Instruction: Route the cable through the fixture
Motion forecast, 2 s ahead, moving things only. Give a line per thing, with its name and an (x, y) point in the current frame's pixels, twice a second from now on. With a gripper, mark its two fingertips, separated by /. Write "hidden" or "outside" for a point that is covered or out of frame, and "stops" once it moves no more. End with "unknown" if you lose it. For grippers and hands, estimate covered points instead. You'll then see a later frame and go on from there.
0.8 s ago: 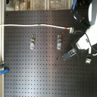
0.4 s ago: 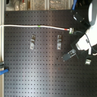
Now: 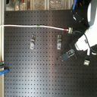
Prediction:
white cable with colored bands: (35, 26) (36, 28) (37, 29) (36, 29) (35, 28)
robot gripper: (70, 28)/(69, 32) (72, 29)/(71, 32) (74, 30)/(73, 33) (72, 29)/(71, 32) (70, 28)/(69, 31)

